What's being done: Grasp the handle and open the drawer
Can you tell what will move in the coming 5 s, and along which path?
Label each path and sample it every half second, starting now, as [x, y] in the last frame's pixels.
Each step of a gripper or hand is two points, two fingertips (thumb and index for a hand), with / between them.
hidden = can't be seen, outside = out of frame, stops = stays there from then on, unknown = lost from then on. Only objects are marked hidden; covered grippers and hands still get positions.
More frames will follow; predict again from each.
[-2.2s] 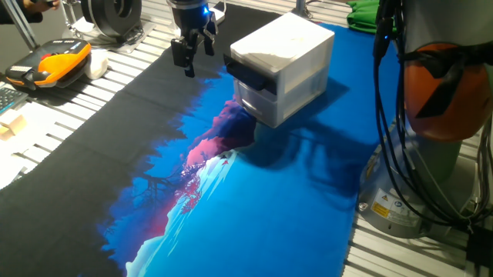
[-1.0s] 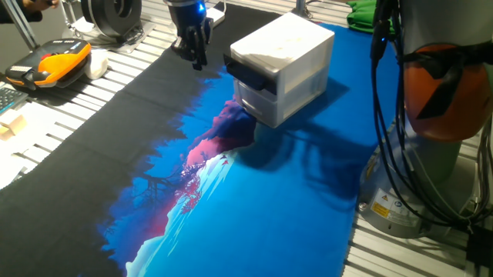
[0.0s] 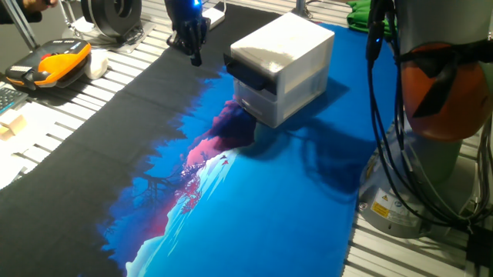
operator's hand: [49, 2]/[55, 5] [50, 2]/[55, 5] [52, 2]/[58, 6] [55, 4]/[60, 7] [58, 4]/[63, 8] [60, 5]/[65, 8] stops
gripper: [197, 63]/[197, 63] [200, 63]/[200, 63] [205, 65]/[205, 65] [209, 69]/[209, 69] [217, 70]/[217, 70] [223, 70]/[223, 70] [226, 70]/[226, 70] [230, 68]/[230, 68] stops

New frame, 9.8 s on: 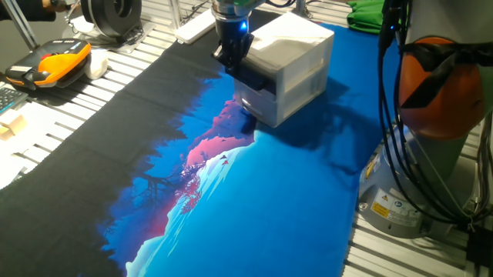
white drawer with black handle: [277, 59] [277, 59] [276, 60] [275, 60] [273, 62] [272, 63] [271, 64] [270, 66] [268, 67] stops
gripper: [233, 74]/[235, 73] [232, 75]/[234, 74] [232, 77]/[233, 76] [231, 76]/[232, 75] [229, 79]/[230, 78] [227, 80]/[228, 79] [226, 83]/[227, 82] [224, 86]/[226, 85] [223, 85]/[224, 84] [221, 90]/[223, 89] [220, 91]/[222, 90]

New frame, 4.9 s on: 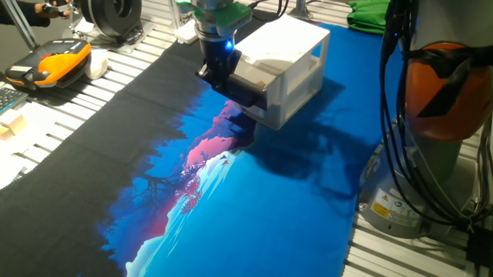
white drawer with black handle: [267, 69] [265, 72] [264, 73] [262, 75] [260, 76] [259, 78] [256, 79] [253, 82] [250, 83] [247, 85] [243, 87]
operator's hand: [59, 11]/[68, 14] [57, 12]/[67, 15] [56, 12]/[66, 15] [54, 11]/[64, 15] [53, 11]/[64, 15] [52, 11]/[63, 16] [50, 12]/[62, 17] [49, 13]/[60, 18] [47, 13]/[59, 18] [45, 14]/[57, 18] [43, 15]/[55, 19]
gripper: [221, 91]/[222, 89] [218, 94]/[220, 92] [216, 94]/[218, 93] [214, 95]/[216, 94] [212, 96]/[214, 95] [210, 97]/[212, 95] [208, 100]/[210, 99] [205, 102]/[206, 101] [201, 102]/[203, 101] [198, 103]/[200, 102] [194, 105]/[196, 104]

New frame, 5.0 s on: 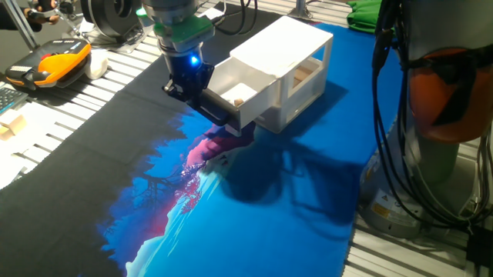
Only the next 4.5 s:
white drawer with black handle: [243, 87] [241, 89] [237, 92] [234, 94] [232, 96] stops
gripper: [194, 105]/[196, 104] [191, 107]/[193, 106] [187, 109]/[189, 108] [183, 112]/[185, 110] [180, 113]/[182, 112] [181, 116]/[183, 115] [180, 116]/[184, 115] [181, 109]/[184, 107] [189, 104]/[189, 104] [201, 97]/[201, 97]

